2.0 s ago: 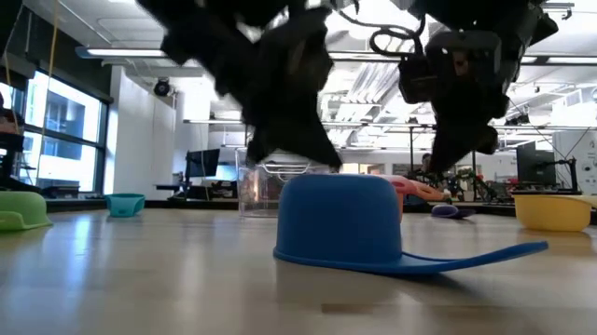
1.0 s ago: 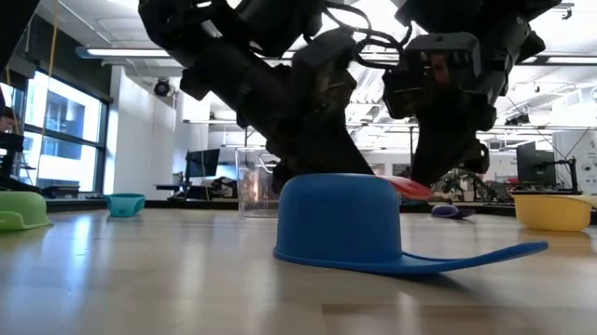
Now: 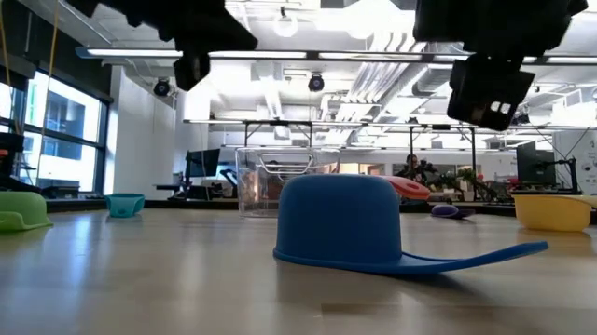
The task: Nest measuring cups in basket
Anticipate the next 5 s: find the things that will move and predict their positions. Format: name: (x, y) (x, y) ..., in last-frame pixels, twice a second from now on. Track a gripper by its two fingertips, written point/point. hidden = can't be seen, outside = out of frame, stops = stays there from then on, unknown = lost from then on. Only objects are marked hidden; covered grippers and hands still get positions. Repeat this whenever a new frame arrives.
blue measuring cup: (366, 228) (366, 228) (366, 228) (364, 228) (351, 225) (336, 221) (310, 170) (333, 65) (356, 75) (376, 116) (362, 133)
robot's left gripper: (254, 47)/(254, 47) (265, 35)/(265, 35) (266, 31)/(266, 31) (266, 30)/(266, 30) (266, 31)/(266, 31) (266, 30)/(266, 30) (268, 28)/(268, 28) (269, 27)/(269, 27) (272, 21)/(272, 21) (272, 23)/(272, 23) (272, 27)/(272, 27)
robot's right gripper: (481, 56)/(467, 103) (538, 93)/(427, 112) (537, 227)/(401, 174) (570, 294)/(459, 242) (486, 258)/(451, 239) (431, 239)/(429, 239) (376, 88)/(376, 88) outside (429, 1)/(429, 1) (427, 52)/(427, 52) (406, 78)/(406, 78)

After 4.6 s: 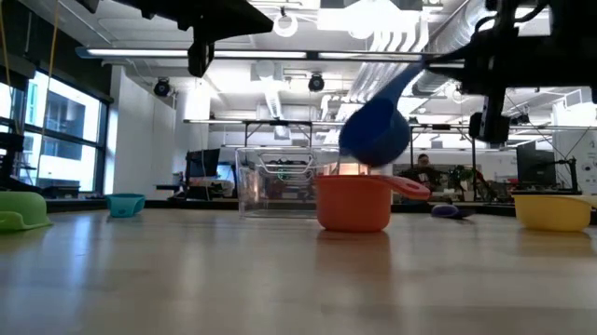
blue measuring cup: (380, 125) (358, 135) (337, 145) (340, 153) (344, 163) (350, 190) (350, 193) (351, 193) (356, 193) stops
orange-red measuring cup: (363, 200) (356, 200) (350, 200) stops
robot's left gripper: (272, 26)/(272, 26) (272, 27)/(272, 27) (272, 27)/(272, 27) (273, 28)/(273, 28) (274, 30)/(274, 30) (274, 30)/(274, 30) (274, 30)/(274, 30) (274, 30)/(274, 30) (267, 38)/(267, 38) (279, 187)/(279, 187) (343, 204)/(343, 204)
robot's right gripper: (422, 64)/(422, 64) (397, 76)/(397, 76) (379, 86)/(379, 86) (381, 89)/(383, 104) (400, 89)/(406, 129) (428, 70)/(437, 118) (405, 162)/(406, 164) (405, 192)/(405, 193) (415, 186)/(415, 186) stops

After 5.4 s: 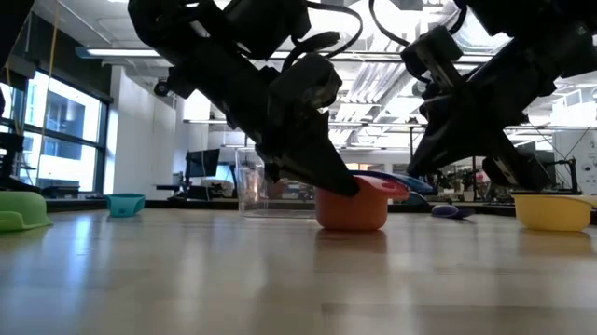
yellow measuring cup: (556, 211) (556, 211) (556, 211) (556, 211) (556, 211) (556, 211) (525, 187) (433, 138) (362, 135) (365, 154) (366, 181)
robot's left gripper: (354, 192)/(354, 192) (354, 192)/(354, 192) (356, 189)/(356, 189) (356, 190)/(356, 190) (341, 201)/(341, 201) (311, 95)/(311, 95) (303, 6)/(303, 6) outside outside stops
robot's right gripper: (409, 173)/(409, 173) (426, 165)/(426, 165) (409, 194)/(409, 194) (406, 177)/(406, 177) (494, 144)/(494, 144) (521, 169)/(541, 181) (530, 209)/(542, 212) (394, 70)/(394, 71) (356, 127)/(356, 127) (362, 147)/(361, 147) (362, 135)/(359, 141)

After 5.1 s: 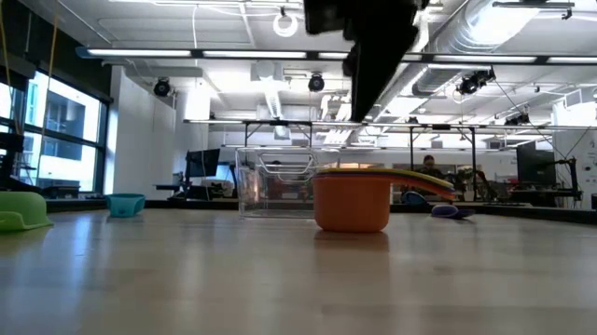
teal measuring cup: (124, 205) (124, 205) (124, 205) (124, 205) (124, 205) (123, 205) (156, 171) (165, 170) (174, 169) (178, 171) (171, 178)
robot's left gripper: outside outside (170, 131)/(188, 123) (117, 182)/(144, 177) (95, 189)/(122, 186) (106, 208)/(125, 204) (154, 174)/(155, 174) (184, 136)/(184, 136) (199, 157)/(199, 157) (191, 178)/(192, 178) (167, 188)/(167, 188)
robot's right gripper: (364, 113)/(359, 124) (467, 114)/(472, 128) (456, 118)/(468, 140) (447, 113)/(458, 135) (443, 114)/(454, 135) (440, 112)/(452, 134) (426, 95)/(437, 120) (413, 83)/(423, 109) (408, 79)/(418, 105) stops

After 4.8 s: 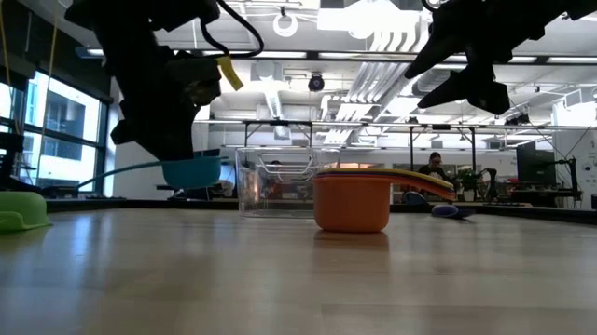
teal measuring cup: (177, 172) (158, 190) (144, 204) stops
green measuring cup: (17, 212) (16, 212) (15, 212) (15, 212) (15, 212) (15, 212) (15, 212) (11, 212) (33, 132) (266, 5) (341, 82)
robot's left gripper: (191, 178)/(192, 178) (152, 205)/(152, 205) (147, 206)/(152, 206) (164, 166)/(177, 163) (103, 99)/(120, 68) (6, 146)/(11, 139) outside outside (0, 114)/(0, 114) outside outside
robot's right gripper: (407, 78)/(418, 105) (407, 78)/(418, 105) (407, 79)/(418, 105) (407, 79)/(418, 105) (407, 79)/(418, 105) (409, 81)/(420, 107) (409, 81)/(420, 107) (407, 81)/(419, 106) (407, 81)/(418, 106) (404, 78)/(415, 104) (395, 68)/(407, 95)

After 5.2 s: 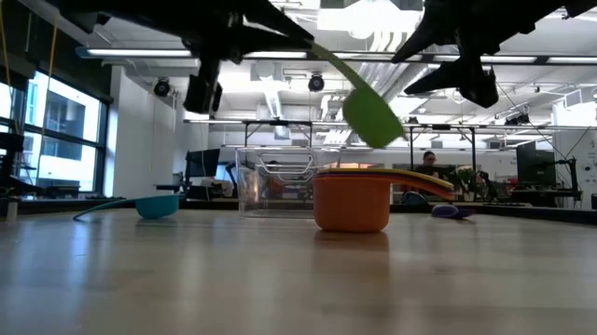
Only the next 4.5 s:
green measuring cup: (366, 108) (355, 132) (354, 137) (348, 146) (341, 167) (338, 178) (338, 178) (338, 178) (344, 178) (353, 178)
robot's left gripper: (311, 43)/(311, 43) (310, 69)/(311, 68) (306, 80)/(311, 67) (296, 99)/(309, 70) (276, 98)/(290, 68) (237, 102)/(243, 91) (266, 168)/(266, 168) (264, 198)/(264, 198) (292, 200)/(292, 200) (303, 198)/(303, 198)
robot's right gripper: (393, 63)/(404, 91) (394, 64)/(405, 91) (395, 66)/(406, 93) (395, 66)/(406, 93) (394, 67)/(406, 94) (376, 60)/(387, 89) (430, 151)/(442, 163) (430, 200)/(431, 200) (400, 201)/(400, 201) (340, 193)/(340, 193)

